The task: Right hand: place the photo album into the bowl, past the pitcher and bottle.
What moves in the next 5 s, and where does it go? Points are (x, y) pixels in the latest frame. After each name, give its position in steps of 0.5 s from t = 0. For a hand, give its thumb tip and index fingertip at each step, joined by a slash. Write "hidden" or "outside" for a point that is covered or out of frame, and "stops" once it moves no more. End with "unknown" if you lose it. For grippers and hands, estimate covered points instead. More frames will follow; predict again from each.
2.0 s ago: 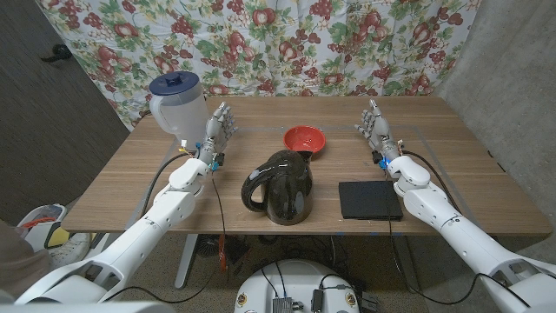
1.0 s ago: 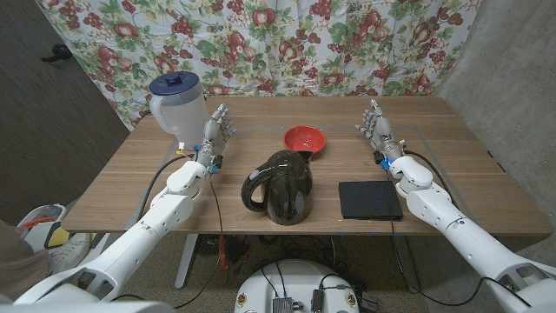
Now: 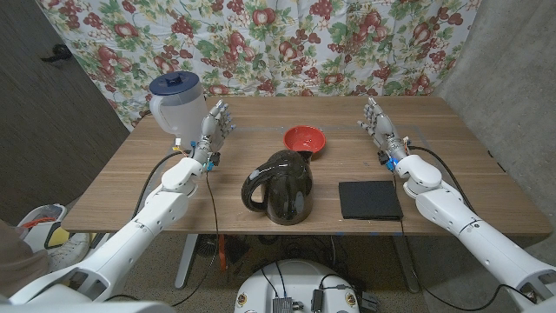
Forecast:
left hand: (222, 100)/(228, 104) (224, 101)/(230, 104) (225, 101)/(231, 105) (227, 102)/(233, 106) (230, 104)/(236, 107) (233, 104)/(239, 107) (235, 104)/(242, 108) stops
right hand: (370, 98)/(366, 105) (369, 100)/(367, 105) (368, 101)/(367, 105) (366, 101)/(367, 104) (363, 105)/(367, 104) (360, 109)/(367, 105) (356, 114)/(366, 106) (353, 119)/(364, 106) (350, 124)/(362, 107) (349, 128)/(361, 109) (346, 137)/(360, 112)

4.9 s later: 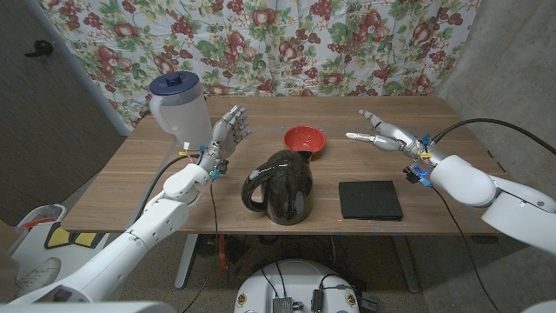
right hand: (346, 135)/(360, 111) (348, 146)/(361, 117) (351, 155)/(363, 121) (355, 161)/(365, 125) (358, 168)/(367, 130) (361, 177)/(369, 136) (363, 186)/(370, 143) (366, 195)/(371, 150) (369, 200)/(371, 154) (371, 203)/(371, 157) (372, 206)/(372, 159)

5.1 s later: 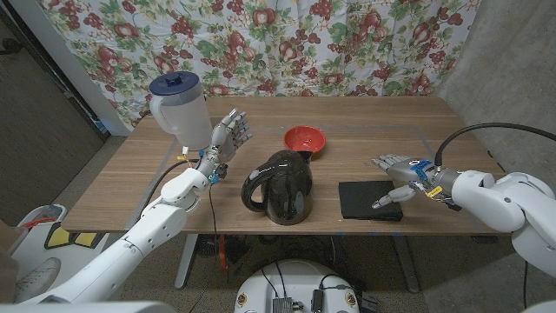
right hand: (373, 207)/(372, 160) (373, 210)/(372, 163) (373, 212)/(372, 165) (373, 213)/(372, 166) (373, 214)/(371, 168) (373, 215)/(371, 169) (372, 216)/(370, 170) (371, 217)/(369, 172) (372, 218)/(369, 174) (374, 221)/(370, 177) (375, 223)/(370, 178)

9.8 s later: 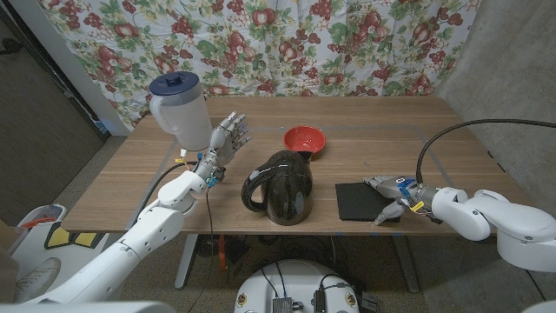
black photo album: (367, 202) (370, 204) (371, 199) (372, 192) (374, 186) (376, 180) (376, 172) (375, 163) (374, 155) (371, 146) (368, 138)
right hand: (374, 224)/(364, 180) (380, 226)/(367, 181) (380, 220)/(367, 174) (382, 213)/(369, 166) (383, 206)/(372, 159) (385, 199)/(374, 152) (384, 190)/(375, 143) (381, 182)/(374, 135) (379, 172)/(373, 124) (374, 163)/(369, 115) (370, 153)/(366, 105)

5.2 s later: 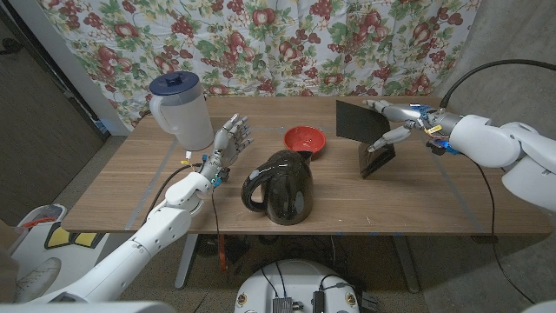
black photo album: (367, 136) (362, 129) (356, 122) (349, 115) (340, 110) (330, 106) (321, 103) (313, 100) (305, 101) (299, 101) (293, 101)
left hand: (237, 114)/(247, 117) (235, 116)/(244, 119) (232, 117)/(242, 119) (231, 117)/(240, 119) (229, 117)/(239, 119) (228, 117)/(238, 119) (226, 118)/(236, 119) (223, 118)/(233, 120) stops
right hand: (368, 150)/(364, 102) (364, 144)/(361, 95) (358, 137)/(356, 87) (351, 130)/(350, 81) (344, 125)/(342, 76) (335, 122)/(332, 72) (327, 119)/(322, 69) (320, 117)/(313, 66) (312, 117)/(305, 67) (306, 117)/(297, 68) (301, 117)/(291, 68)

